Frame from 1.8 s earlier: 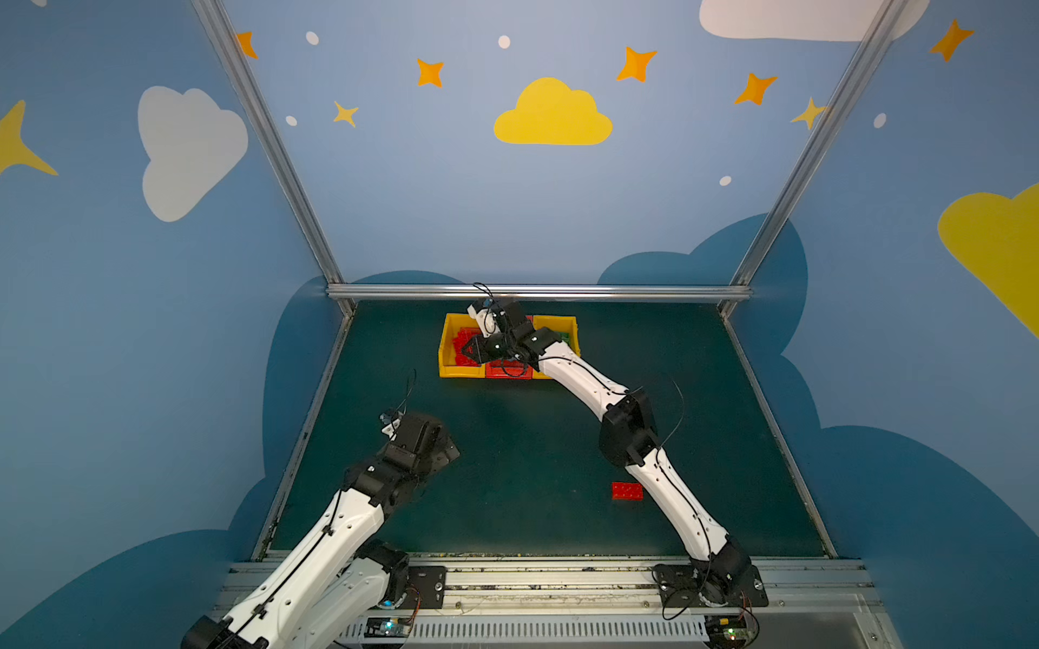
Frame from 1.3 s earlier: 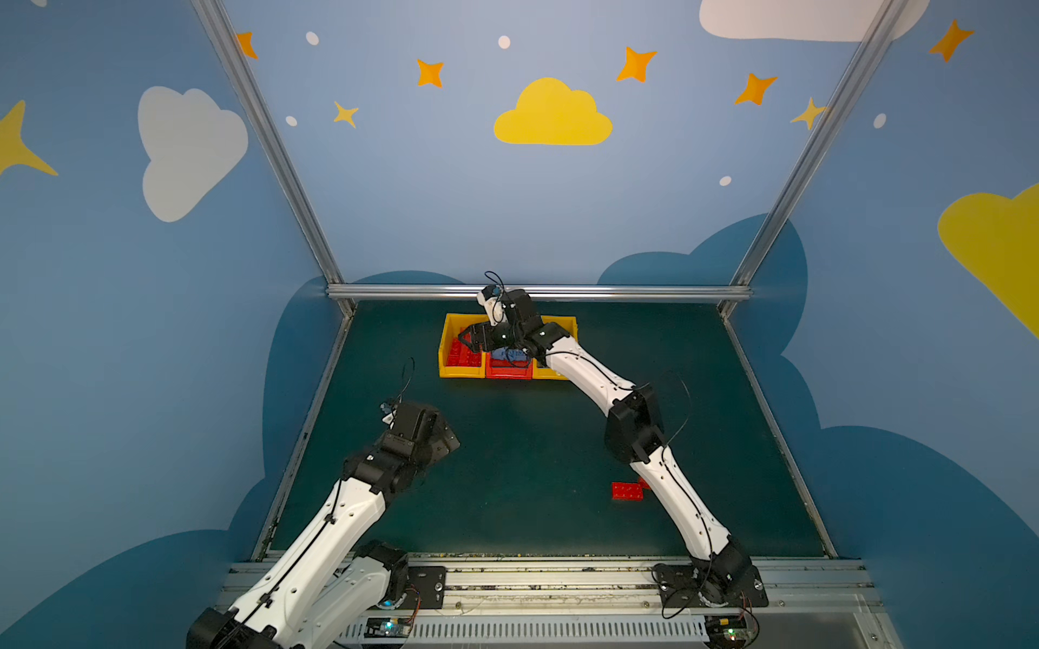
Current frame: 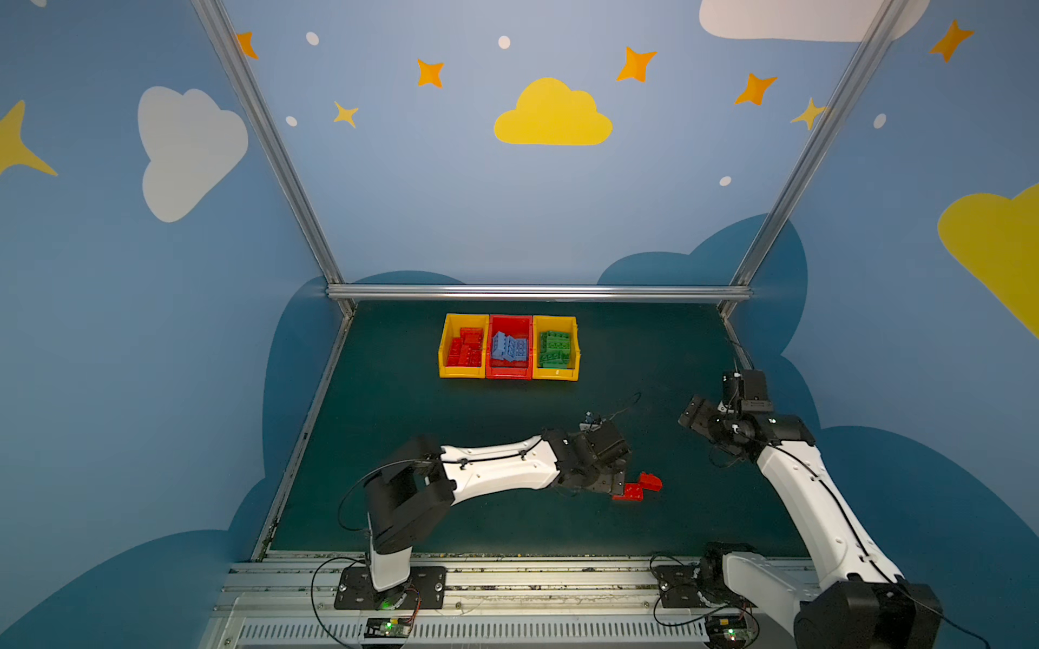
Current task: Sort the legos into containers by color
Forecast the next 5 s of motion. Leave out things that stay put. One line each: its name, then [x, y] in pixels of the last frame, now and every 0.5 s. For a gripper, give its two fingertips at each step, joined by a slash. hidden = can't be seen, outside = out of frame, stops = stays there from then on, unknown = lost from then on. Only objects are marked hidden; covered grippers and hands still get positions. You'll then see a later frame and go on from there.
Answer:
long red lego brick: [627, 492] hidden hidden hidden hidden hidden hidden hidden hidden [464, 337] [464, 337]
left gripper: [623, 479]/[620, 495] [656, 500]/[649, 518] [655, 496]/[648, 513] [644, 494]/[638, 506] [612, 468]/[608, 478] [555, 407]/[554, 419] [485, 341]/[477, 349] [494, 365]/[490, 377] [503, 389]/[504, 405] [505, 415]/[509, 432] [497, 428]/[500, 445]
right gripper: [693, 399]/[680, 423] [698, 398]/[683, 422] [698, 399]/[683, 422] [698, 399]/[683, 422] [689, 398]/[676, 421] [669, 394]/[661, 420] [635, 381]/[628, 407] [635, 407]/[630, 433] [636, 434]/[631, 460] [636, 456]/[631, 479] [633, 471]/[630, 487]

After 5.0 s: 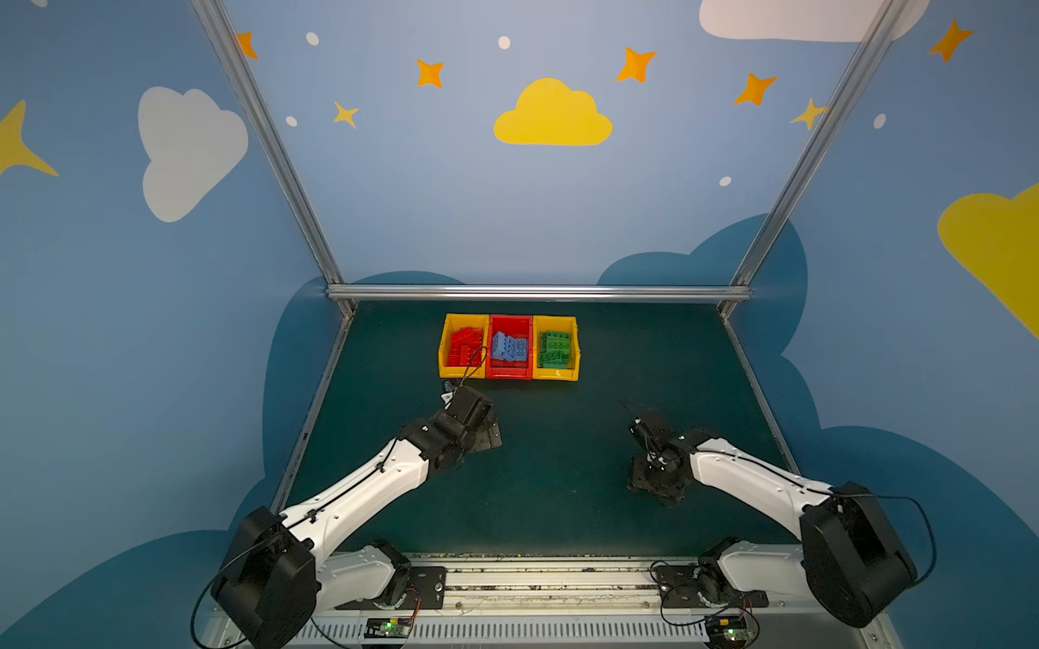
left gripper: [497, 428]/[500, 445] [494, 427]/[497, 443] [475, 439]/[470, 452] [460, 448]/[448, 458] [460, 442]/[449, 453] [458, 437]/[448, 448] [457, 430]/[446, 442] [442, 423]/[435, 437] [432, 415]/[429, 430] [425, 406]/[428, 423] [422, 400]/[428, 418]
right gripper: [633, 471]/[630, 487] [635, 472]/[632, 484] [570, 419]/[569, 432] [508, 373]/[511, 387] [465, 357]/[472, 368] [451, 348]/[458, 361] [475, 351]/[483, 367] [568, 395]/[575, 418] [621, 409]/[626, 433] [648, 403]/[649, 424] [663, 399]/[661, 418]

